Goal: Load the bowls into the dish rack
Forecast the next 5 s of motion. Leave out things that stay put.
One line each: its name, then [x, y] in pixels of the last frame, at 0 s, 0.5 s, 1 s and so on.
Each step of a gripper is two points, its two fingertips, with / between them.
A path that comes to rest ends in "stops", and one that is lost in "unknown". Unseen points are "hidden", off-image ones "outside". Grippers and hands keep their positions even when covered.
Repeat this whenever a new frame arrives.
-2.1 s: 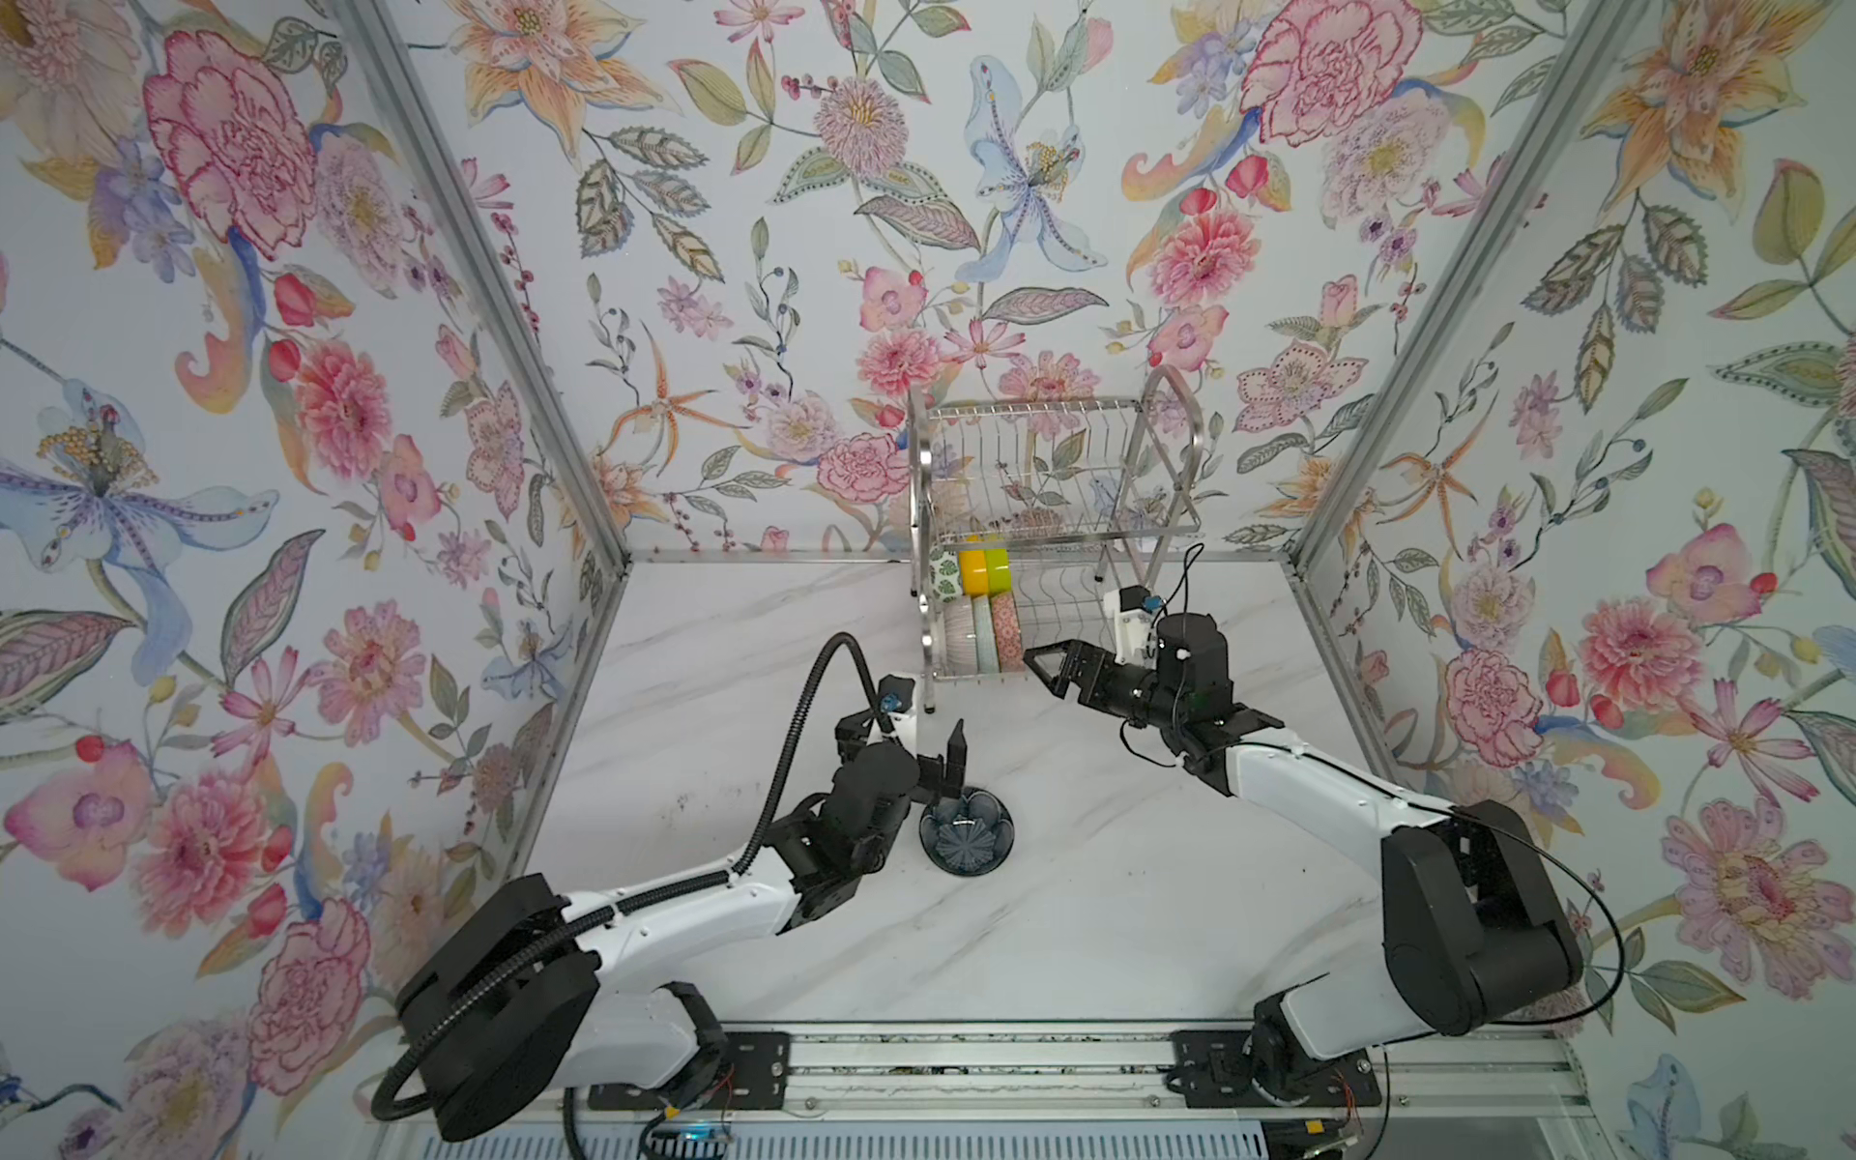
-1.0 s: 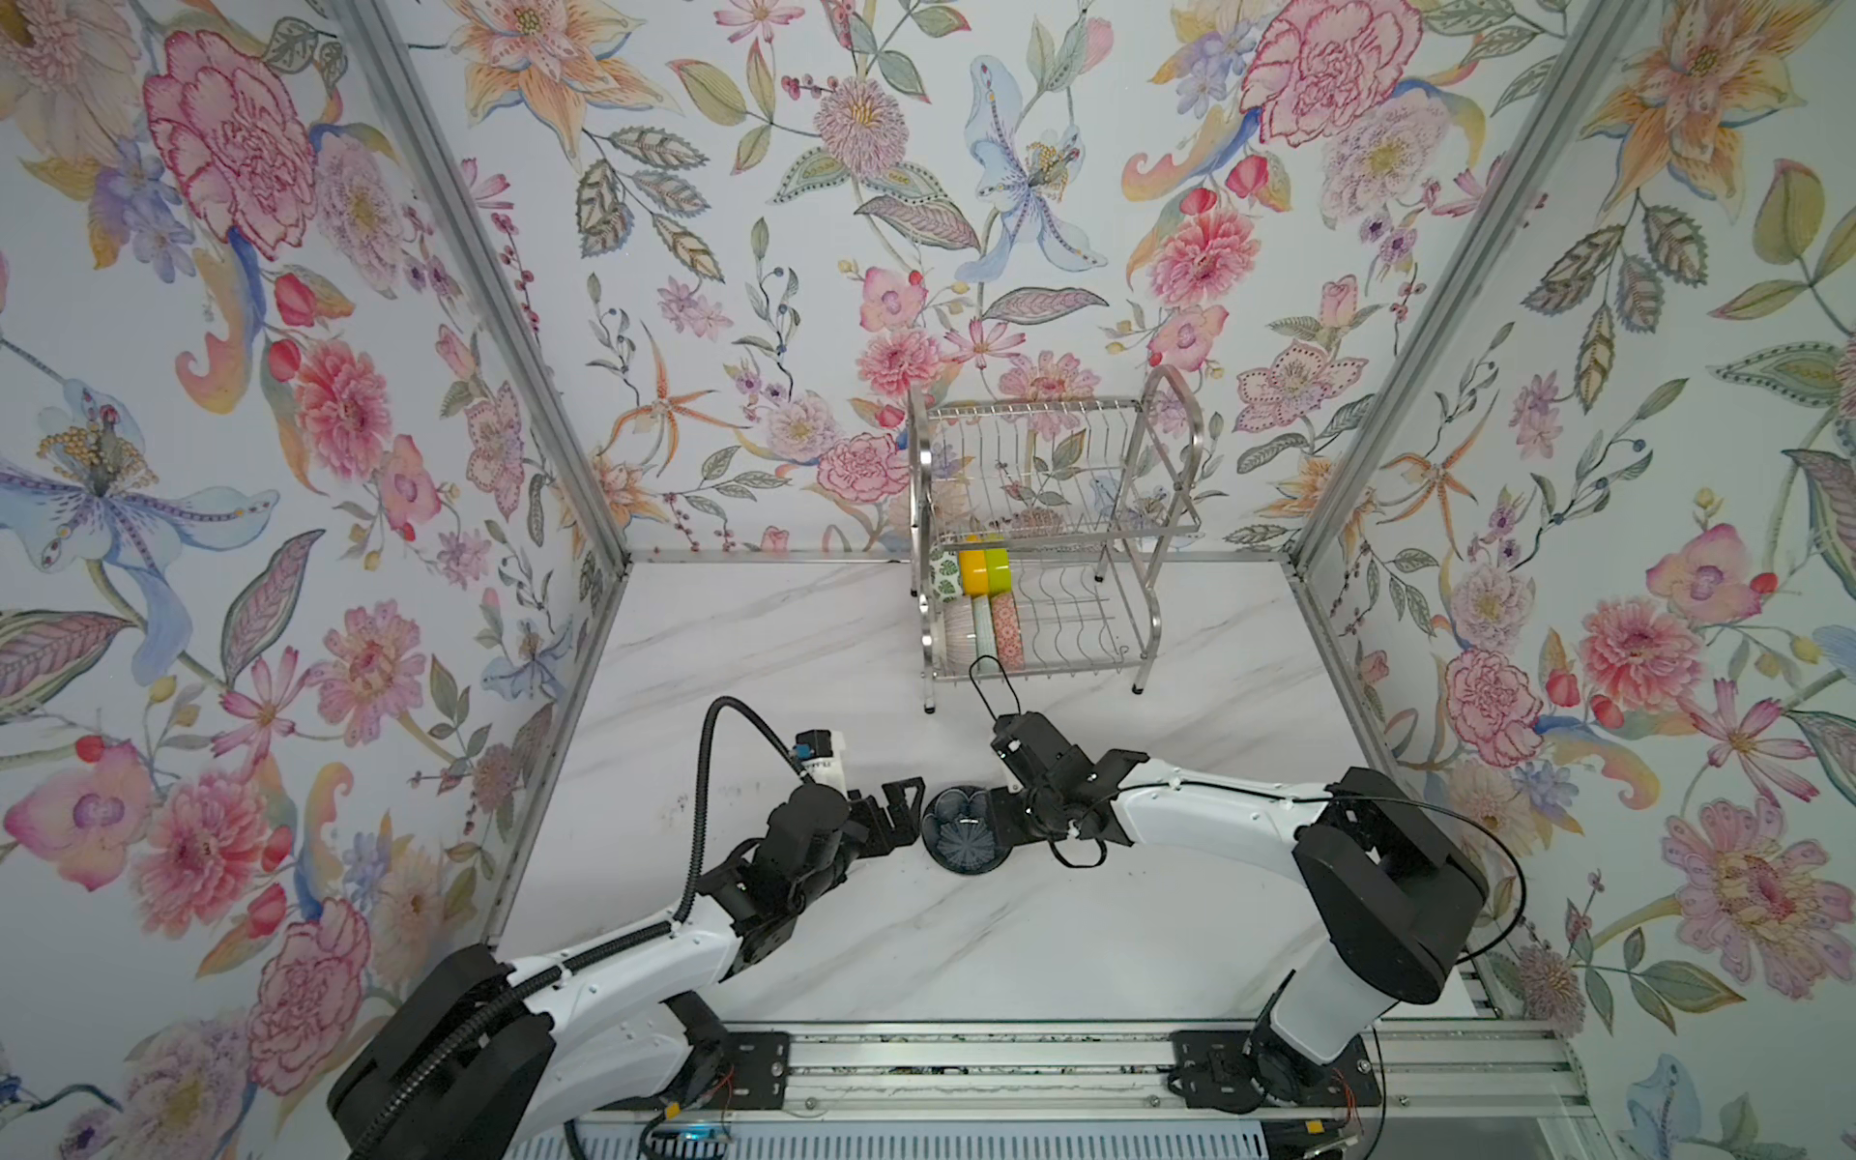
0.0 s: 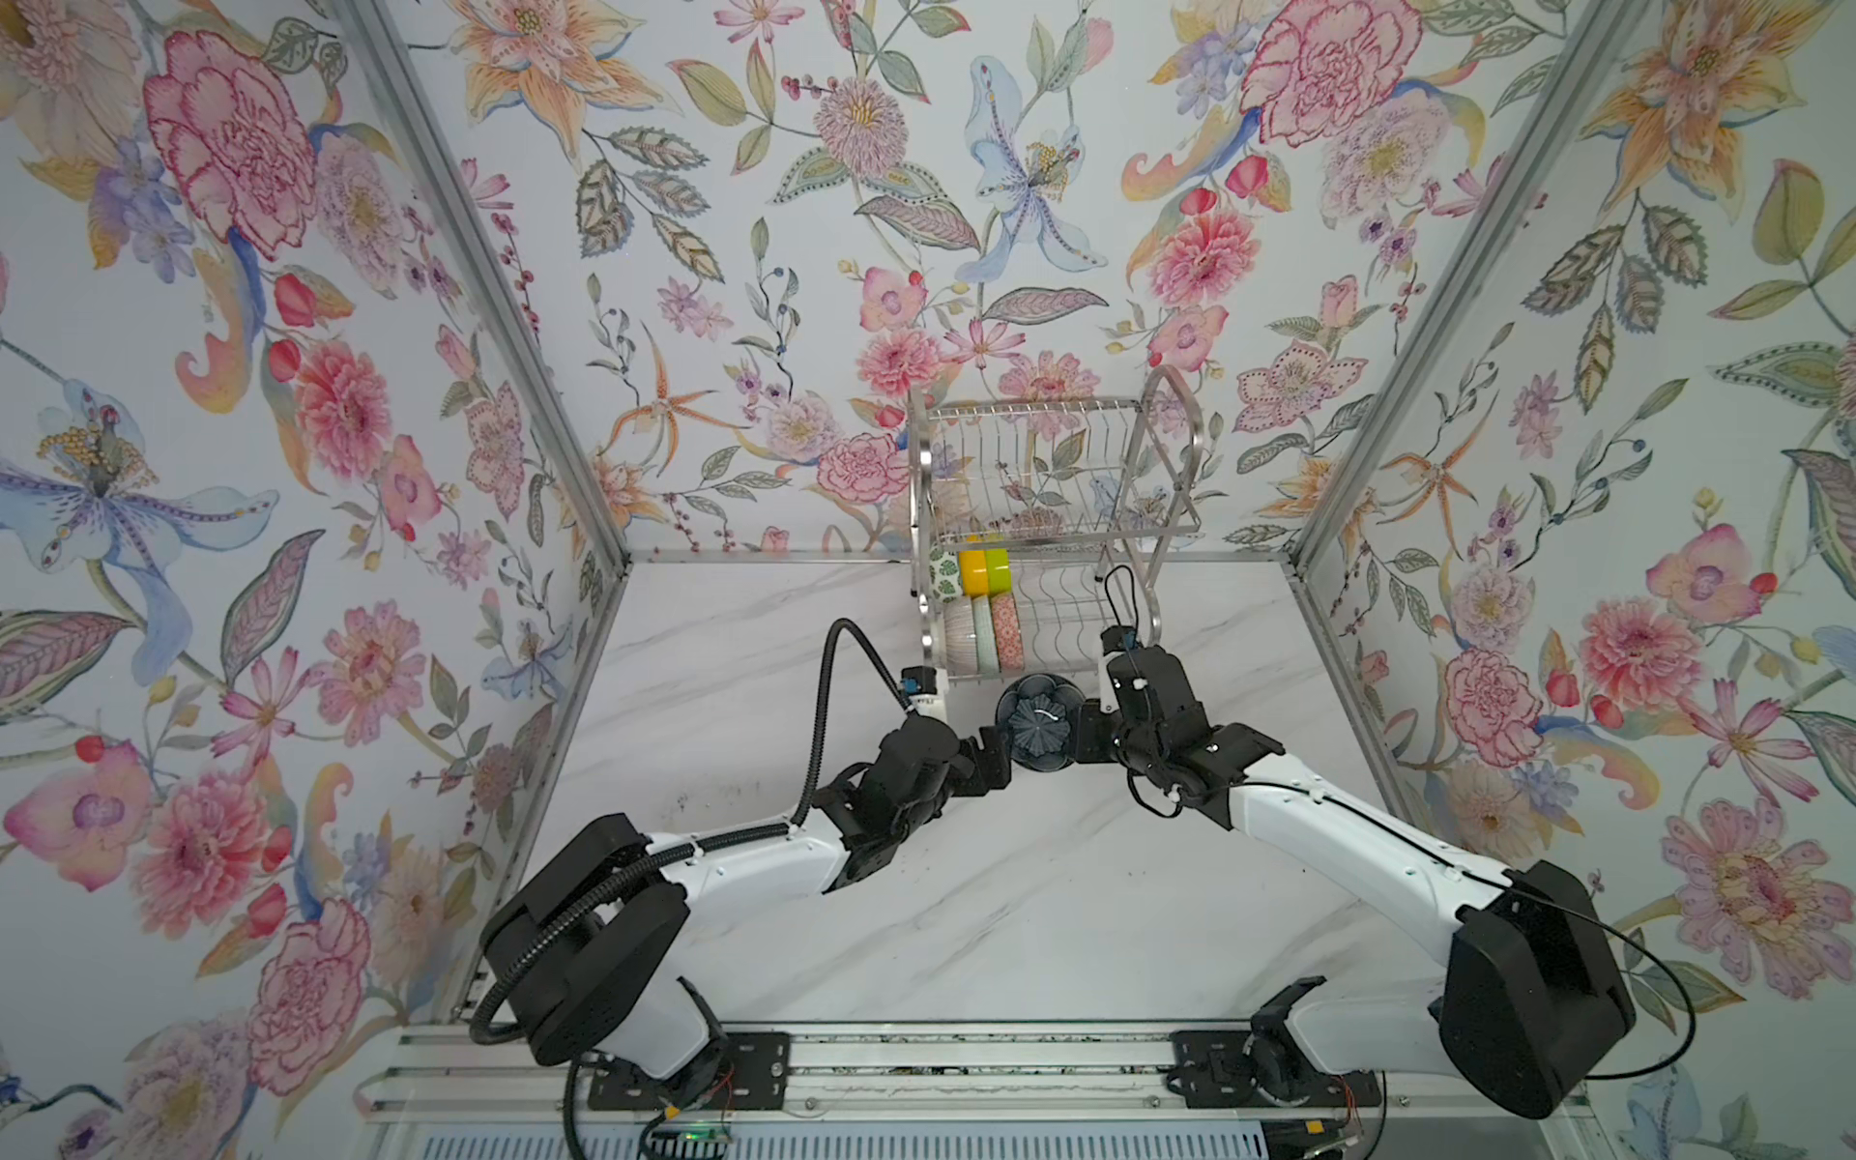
dark blue patterned bowl: [1041, 722] [1022, 708] [992, 690] [1002, 674] [1027, 659] [1027, 663] [1029, 662] [1032, 644] [1047, 636] stops
robot's left gripper: [953, 735]/[1013, 731] [976, 714]/[1013, 711] [964, 697]/[975, 695] [942, 663]/[954, 662] [969, 650]/[981, 650] [971, 653]/[983, 654] [972, 653]/[984, 654] [934, 659]/[1015, 666] [959, 681]/[1037, 700] [965, 677]/[1040, 689] [958, 673]/[1031, 679]
robot's right gripper: [1072, 716]/[1075, 716] [1050, 698]/[1053, 698] [1029, 683]/[1078, 685] [1074, 617]/[1105, 659] [1068, 605]/[1066, 653] [1043, 605]/[1034, 646] [1013, 624]/[1012, 630] [1034, 612]/[1034, 615] [1062, 613]/[1062, 616] stops

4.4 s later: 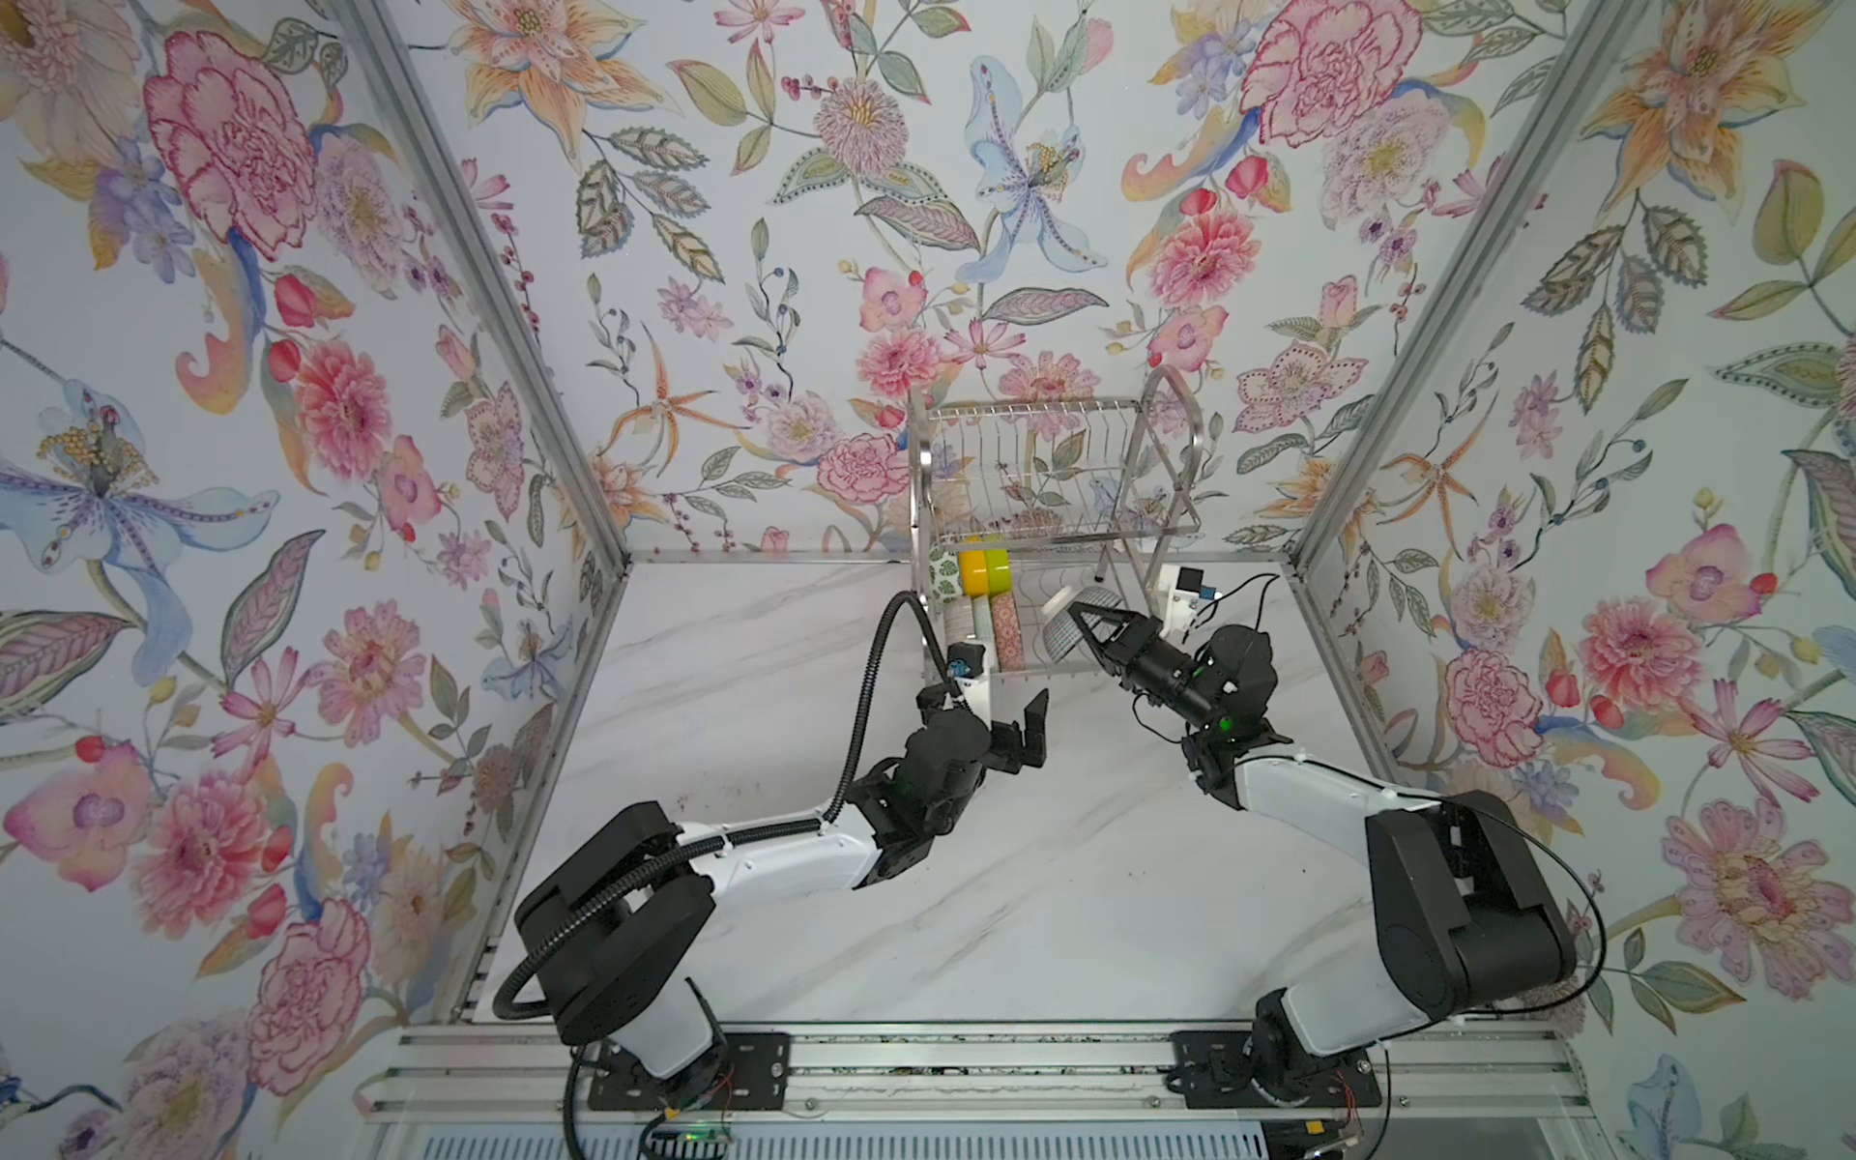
robot's left gripper: [969, 678]/[1044, 692] [961, 672]/[1035, 680] [946, 676]/[1019, 681] [937, 681]/[1009, 685] [930, 681]/[1001, 682] [924, 682]/[995, 683] [924, 682]/[995, 683] [926, 683]/[997, 683] [922, 687]/[992, 687] [760, 668]/[837, 652] [598, 760]/[672, 719]
robot's right gripper: [1072, 607]/[1073, 609] [1071, 611]/[1071, 613] [1057, 602]/[1057, 604] [1048, 607]/[1048, 608] [1029, 610]/[1029, 611] [1023, 615]/[1024, 616] [1022, 621]/[1026, 625] [1025, 623]/[1034, 631] [1037, 618]/[1053, 630] [1083, 633]/[1123, 651] [1213, 685]/[1277, 722]

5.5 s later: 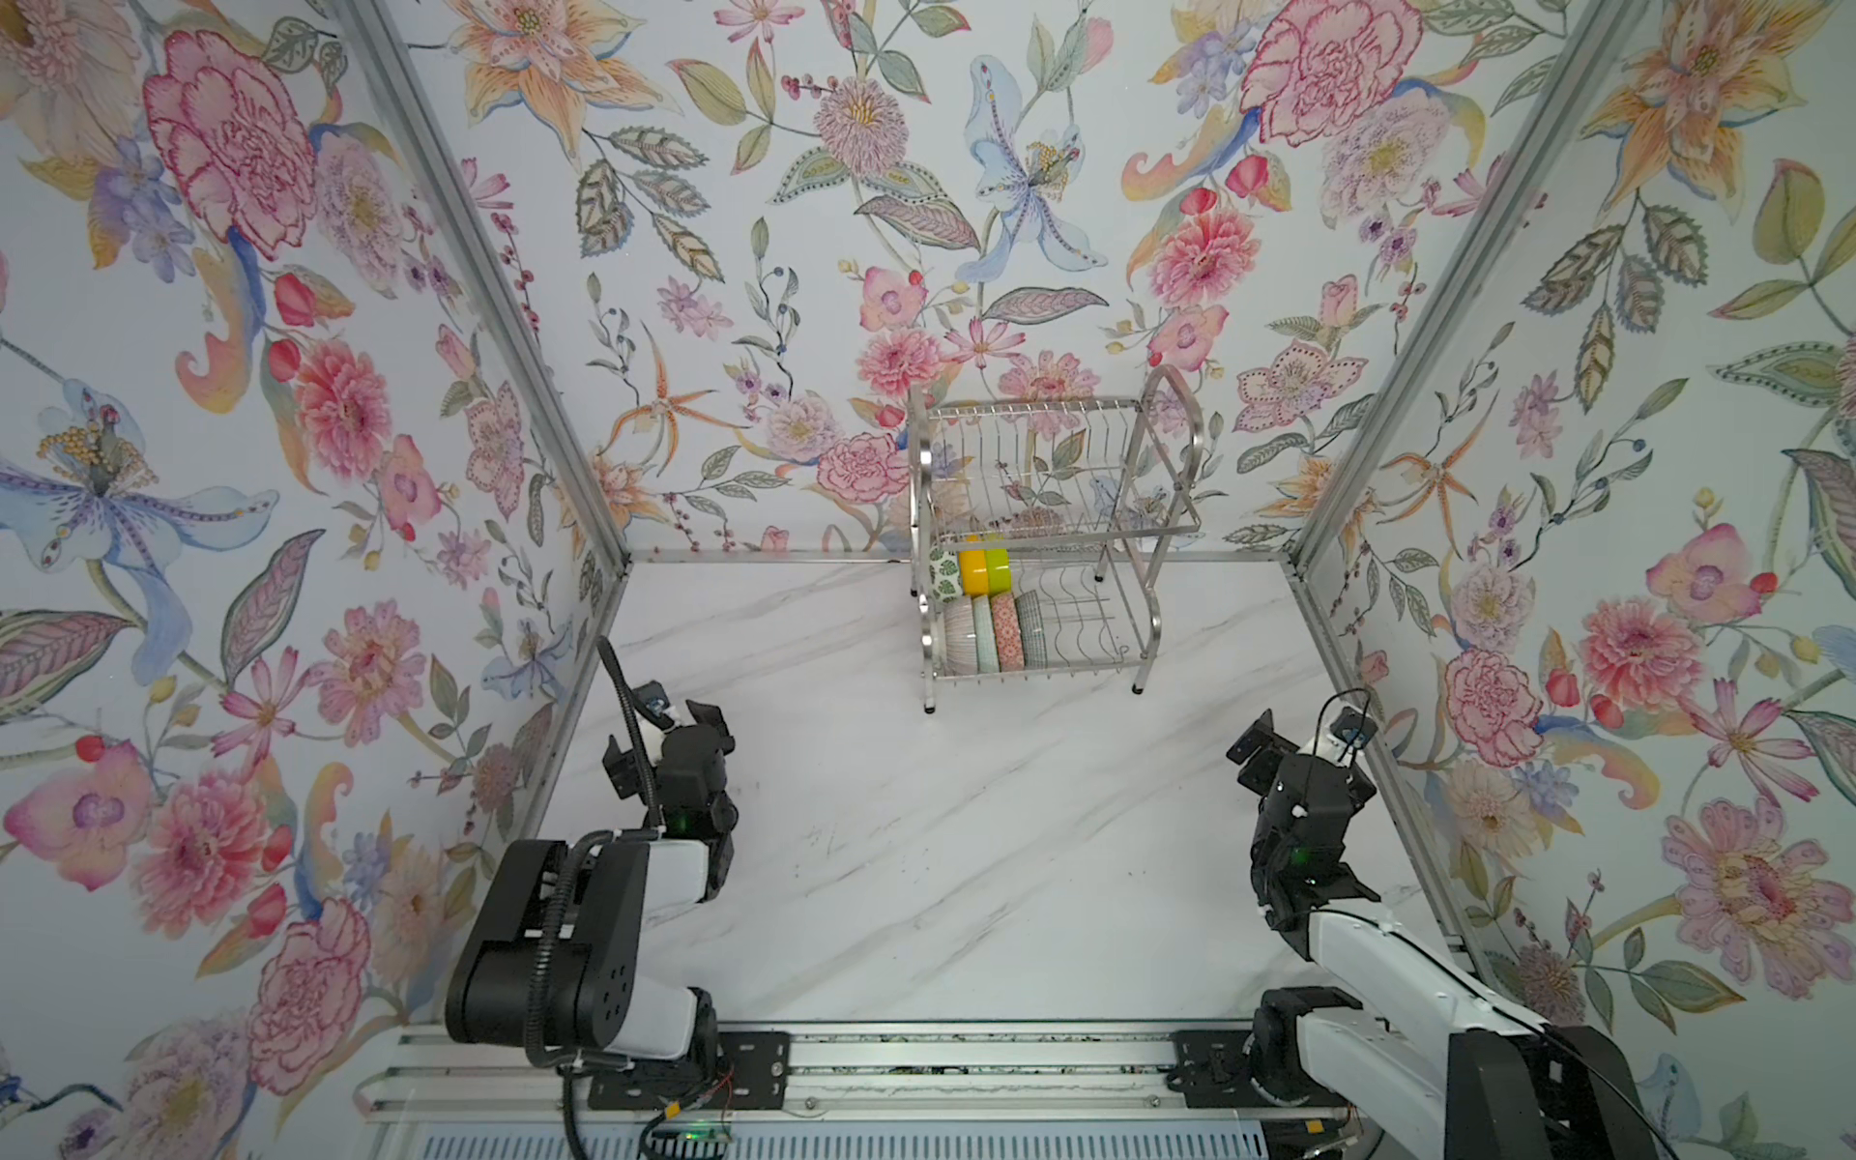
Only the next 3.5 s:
robot's left gripper: [615, 738]/[688, 706] [623, 751]/[699, 723] [657, 719]/[733, 704] stops
robot's right gripper: [1267, 715]/[1340, 756] [1264, 725]/[1343, 760] [1219, 722]/[1297, 740] [1205, 725]/[1285, 737] [1247, 697]/[1321, 723] stops

